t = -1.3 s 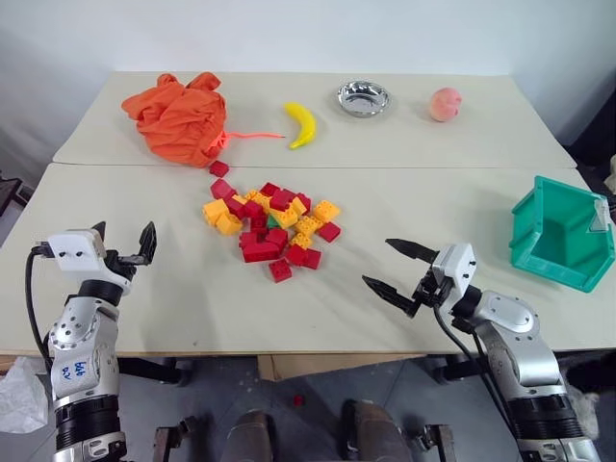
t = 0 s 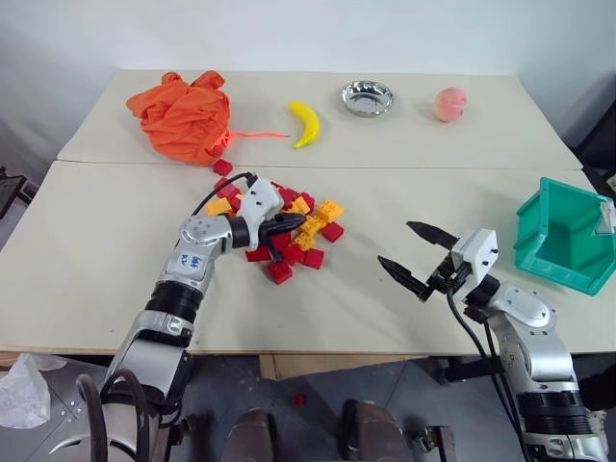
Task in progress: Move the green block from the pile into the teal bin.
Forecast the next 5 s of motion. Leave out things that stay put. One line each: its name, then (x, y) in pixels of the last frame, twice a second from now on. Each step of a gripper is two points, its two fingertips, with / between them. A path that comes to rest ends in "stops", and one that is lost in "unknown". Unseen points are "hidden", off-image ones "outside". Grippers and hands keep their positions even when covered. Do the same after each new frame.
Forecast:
green block: hidden (280, 219) (279, 218) (282, 217) (285, 217) (285, 217) (291, 208) (356, 218) (417, 266) (426, 283) (430, 282)
small red block: (285, 198) (298, 173) (318, 153) (322, 152) (327, 152) (326, 152) (328, 152) (331, 152) (325, 152) (328, 153) (332, 153)
yellow block: (286, 215) (269, 187) (264, 179) (266, 178) (271, 177) (270, 177) (268, 177) hidden (269, 177) (272, 177) (276, 177)
small red block: (279, 239) (280, 237) (280, 238) (282, 238) (286, 238) (292, 241) (303, 246) (307, 245) (298, 247) (303, 246) (306, 245)
small red block: (294, 254) (293, 255) (293, 257) (295, 259) (298, 259) (301, 263) (307, 269) (309, 269) (305, 269) (307, 269) (310, 269)
small red block: (313, 258) (313, 258) (313, 258) (315, 258) (318, 258) (321, 260) (328, 263) (330, 264) (325, 263) (328, 263) (331, 263)
yellow block: (304, 241) (304, 241) (303, 242) (305, 242) (308, 242) (314, 244) (323, 246) (326, 246) (320, 246) (323, 246) (326, 246)
left gripper: (304, 217)/(307, 219) (273, 219)/(277, 222) (251, 237)/(255, 240) (234, 219)/(244, 243) (264, 199)/(277, 236) (280, 204)/(288, 233) (303, 196)/(307, 222) (370, 206)/(373, 235) (395, 212)/(398, 251) (311, 224)/(312, 271) (277, 244)/(276, 294)
right gripper: (405, 223)/(377, 256) (398, 224)/(369, 258) (389, 226)/(361, 261) (388, 227)/(362, 262) (403, 231)/(378, 267) (423, 234)/(395, 271) (422, 233)/(393, 269) (452, 238)/(419, 271) (487, 245)/(448, 277) (457, 250)/(431, 285) (432, 259)/(419, 286)

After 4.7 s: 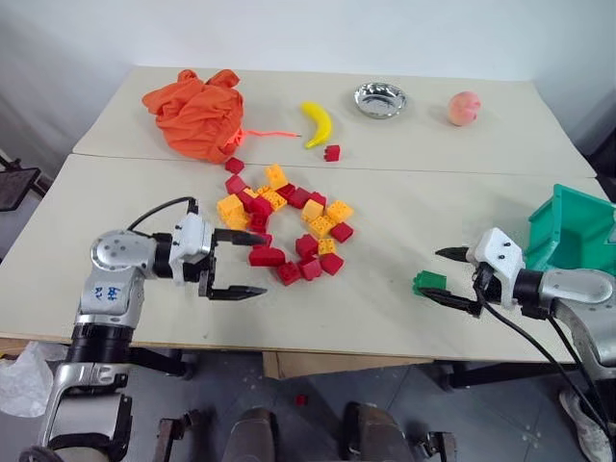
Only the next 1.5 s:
green block: (429, 284) (430, 280) (475, 266) (524, 245)
left gripper: (268, 241)/(268, 290) (283, 246)/(282, 296) (281, 232)/(285, 278) (270, 218)/(282, 260)
right gripper: (435, 252)/(418, 289) (429, 264)/(421, 284) (477, 238)/(453, 261) (532, 202)/(488, 228)

